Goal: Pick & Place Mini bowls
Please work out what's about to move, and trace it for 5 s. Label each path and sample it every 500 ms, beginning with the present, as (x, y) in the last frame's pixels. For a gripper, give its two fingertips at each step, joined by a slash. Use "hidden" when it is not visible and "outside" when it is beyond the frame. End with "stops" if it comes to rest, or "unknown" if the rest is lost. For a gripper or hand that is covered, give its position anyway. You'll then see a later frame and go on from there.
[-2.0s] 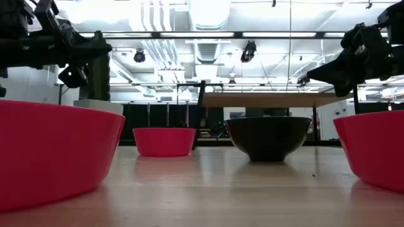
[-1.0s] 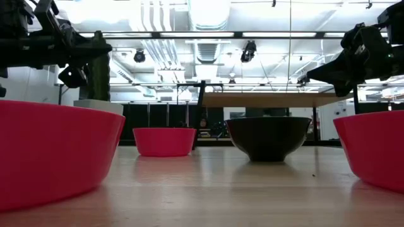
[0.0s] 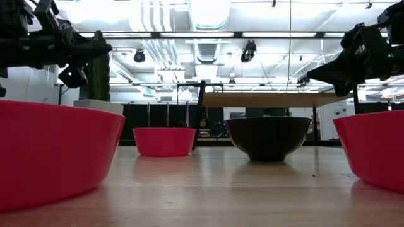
black mini bowl: (268, 139) (268, 139) (268, 139) (268, 139) (268, 139) (268, 139) (268, 139) (266, 138) (267, 110) (268, 64) (283, 61)
robot's right gripper: (308, 76)/(308, 76) (309, 75)/(309, 75) (308, 73)/(308, 73) (302, 62)/(302, 62) (281, 88)/(291, 97) (278, 118)/(290, 123) (280, 130)/(290, 134) (285, 132)/(286, 133) (276, 98)/(276, 98) (288, 65)/(288, 65) (303, 61)/(303, 61)

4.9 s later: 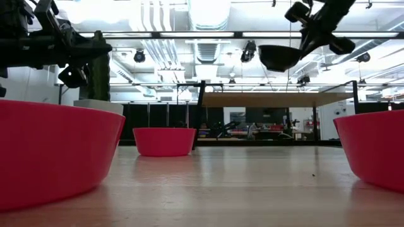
black mini bowl: (280, 58) (294, 73) (298, 78) (300, 81) (304, 84) stops
robot's right gripper: (298, 59)/(298, 59) (311, 71)/(312, 72) (315, 76)/(315, 77) (318, 79)/(318, 79) (323, 83)/(324, 83) (324, 84)/(329, 85) (318, 74)/(329, 76) (307, 47)/(316, 52) (272, 35)/(280, 43) (256, 39)/(264, 48) (249, 35)/(255, 43)

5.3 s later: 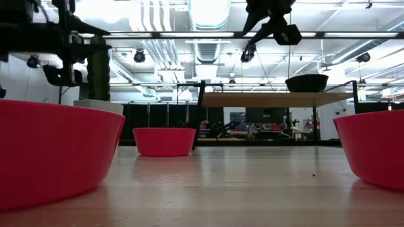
black mini bowl with speckled interior: hidden hidden hidden hidden hidden hidden (144, 72) (157, 41) (156, 32) (156, 30) (160, 29)
robot's left gripper: (108, 49)/(109, 38) (83, 86)/(90, 75) (75, 114)/(81, 107) (72, 124)/(76, 120) (63, 134)/(64, 133) (87, 118)/(87, 117) (131, 67)/(131, 67) (145, 37)/(145, 37) (140, 26)/(140, 26) (141, 23)/(141, 23) (147, 22)/(147, 22)
robot's right gripper: (244, 36)/(250, 43) (239, 42)/(244, 49) (236, 42)/(241, 48) (235, 40)/(238, 46) (234, 40)/(238, 45) (233, 42)/(237, 47) (206, 21)/(213, 32) (180, 14)/(187, 27) (174, 23)/(181, 31) (176, 20)/(182, 27) (178, 20)/(183, 26)

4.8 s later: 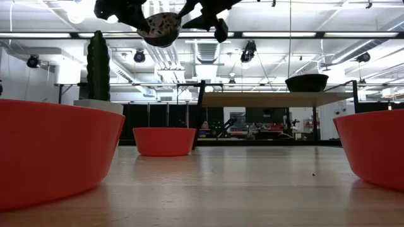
black mini bowl with speckled interior: (160, 30) (161, 27) (161, 24) (160, 13) (164, 11) (192, 24) (250, 42) (279, 50) (291, 57) (298, 69) (302, 76)
robot's left gripper: (146, 25)/(146, 25) (149, 17)/(149, 17) (151, 9)/(154, 8) outside outside outside outside outside outside stops
robot's right gripper: (177, 19)/(182, 26) (179, 22)/(181, 25) (179, 29)/(179, 29) (176, 22)/(176, 22) (175, 20)/(175, 20) (209, 32)/(209, 32) (267, 41)/(267, 42) (298, 43)/(298, 43) (309, 50)/(309, 50) (317, 66)/(317, 66) (321, 71)/(321, 71)

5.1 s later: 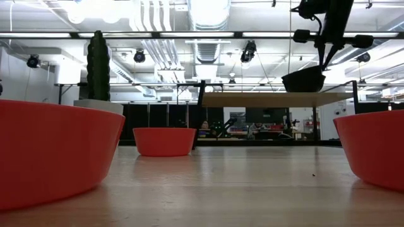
black mini bowl: hidden hidden hidden hidden hidden hidden hidden hidden hidden (39, 120) (98, 79)
robot's left gripper: outside outside outside (82, 36)/(83, 30) (31, 80)/(31, 74) outside outside outside outside (3, 126)/(3, 126) (99, 64)/(99, 64)
robot's right gripper: (321, 71)/(321, 71) (321, 72)/(328, 72) (302, 58)/(308, 60) (265, 23)/(267, 26) (253, 4)/(254, 7) (252, 3)/(253, 6) (252, 3)/(253, 6) (252, 3)/(253, 7) (252, 3)/(253, 6) (248, 4)/(250, 8) (229, 9)/(231, 14)

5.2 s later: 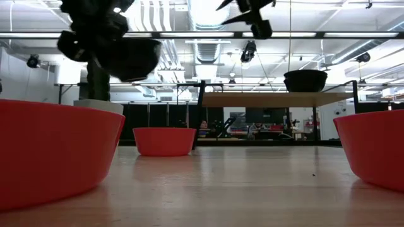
black mini bowl: (128, 59) (149, 61) (163, 53) (172, 46) (178, 37) (195, 34) (224, 35) (256, 36) (276, 45) (289, 58) (301, 71)
robot's left gripper: (115, 64)/(115, 64) (139, 58)/(139, 58) (148, 52)/(148, 51) (157, 47)/(157, 47) (167, 33)/(170, 29) (175, 16)/(181, 6) (170, 5)/outside (170, 8)/outside stops
robot's right gripper: (216, 10)/(221, 23) (188, 25)/(196, 39) (184, 39)/(194, 52) (192, 48)/(198, 56) (196, 54)/(197, 54) (207, 51)/(207, 51) (237, 44)/(237, 44) (268, 41)/(269, 42) (298, 44)/(298, 44) (315, 63)/(315, 63) (315, 71)/(316, 71)

